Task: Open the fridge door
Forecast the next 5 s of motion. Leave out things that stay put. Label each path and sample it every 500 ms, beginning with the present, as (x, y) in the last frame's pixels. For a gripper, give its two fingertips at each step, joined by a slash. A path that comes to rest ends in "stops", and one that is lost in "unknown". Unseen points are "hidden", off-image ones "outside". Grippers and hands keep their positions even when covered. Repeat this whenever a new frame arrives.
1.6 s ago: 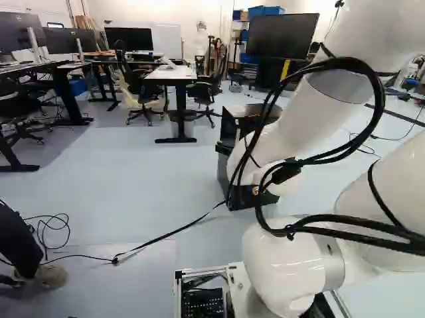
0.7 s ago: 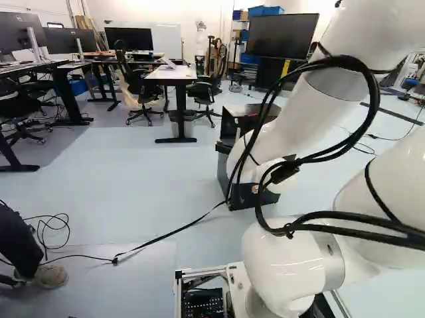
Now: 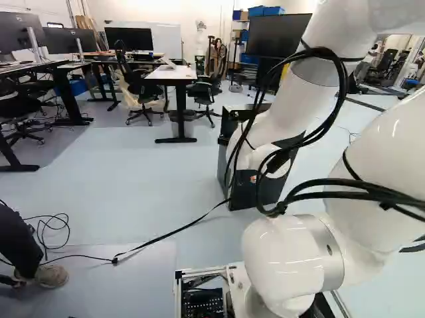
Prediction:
robot gripper: (267, 147)/(272, 170) (266, 141)/(271, 164) (265, 136)/(270, 159) (262, 133)/(267, 156) (258, 130)/(264, 153) (254, 129)/(259, 151) (250, 127)/(255, 149) (247, 126)/(251, 146) stops

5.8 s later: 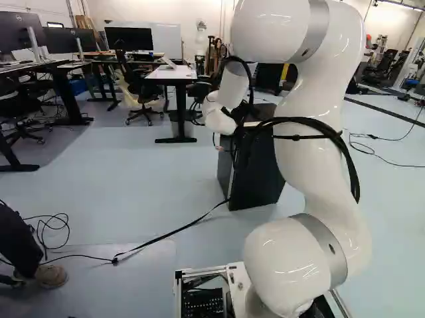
black mini fridge door: (264, 166) (265, 166) (266, 167) (272, 171) (278, 175) (283, 177) (288, 179) (288, 179) (289, 180) (298, 182) (306, 183)
robot gripper: (244, 127)/(248, 146) (247, 128)/(251, 148) (250, 130)/(256, 151) (259, 141)/(267, 164) (268, 152)/(279, 178) (275, 154)/(287, 181) (281, 154)/(293, 180) (285, 151)/(297, 176) (293, 148)/(305, 172) (307, 146)/(317, 170) (321, 144)/(330, 168)

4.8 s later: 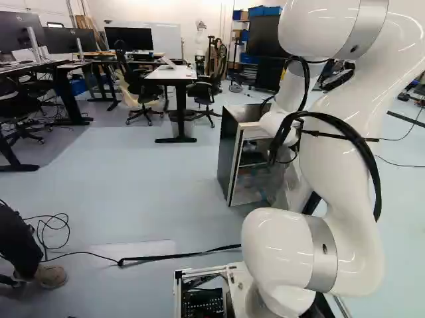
black mini fridge door: (303, 183) (309, 184) (315, 185) stops
robot gripper: (316, 145)/(325, 168) (327, 145)/(336, 168) (337, 145)/(345, 168) (330, 146)/(338, 168) (323, 147)/(331, 169) (317, 147)/(325, 170) (316, 147)/(324, 170) (315, 146)/(322, 169) (310, 143)/(318, 166) (304, 139)/(311, 162) (297, 136)/(304, 158)

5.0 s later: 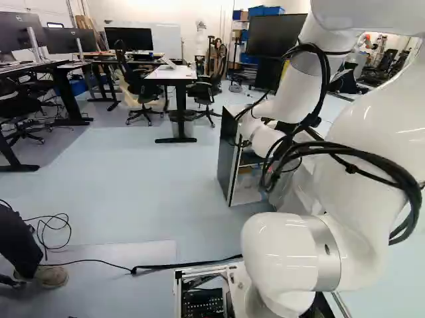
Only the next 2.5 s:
robot gripper: (297, 136)/(304, 158) (289, 137)/(296, 160) (280, 143)/(286, 166) (273, 150)/(278, 173) (268, 155)/(273, 178) (267, 156)/(272, 179)

